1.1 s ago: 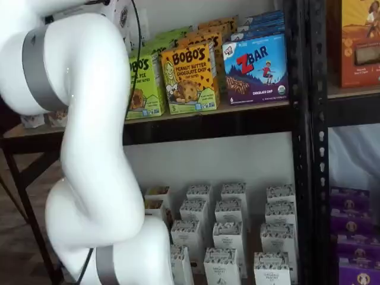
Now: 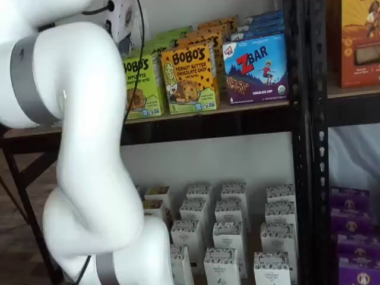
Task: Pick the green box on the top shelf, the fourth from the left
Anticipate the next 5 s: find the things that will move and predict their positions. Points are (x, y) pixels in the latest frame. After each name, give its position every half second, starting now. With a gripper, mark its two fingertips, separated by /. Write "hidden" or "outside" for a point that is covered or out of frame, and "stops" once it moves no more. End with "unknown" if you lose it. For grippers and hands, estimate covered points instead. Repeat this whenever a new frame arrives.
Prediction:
robot gripper: (117, 72)/(132, 65) (120, 69)/(134, 62) (125, 69)/(139, 62) (127, 71)/(141, 64) (129, 73)/(142, 66) (131, 75)/(143, 68) (132, 78)/(144, 71) (132, 79)/(143, 73) (133, 79)/(142, 74) stops

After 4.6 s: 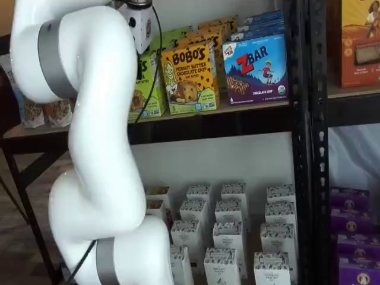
green Bobo's apple pie box: (136, 86) (136, 86) (136, 86) (136, 85) (134, 83) (132, 81) (129, 76) (126, 73) (126, 74) (130, 80) (132, 88)
robot gripper: (135, 78)/(140, 75) (135, 78)/(140, 75) (135, 78)/(140, 74) (135, 78)/(140, 74) (133, 75)/(139, 71) (132, 71)/(137, 68) (128, 66)/(134, 62) (126, 63)/(131, 59) (126, 64)/(132, 60) (129, 69)/(135, 66) (132, 77)/(138, 73)

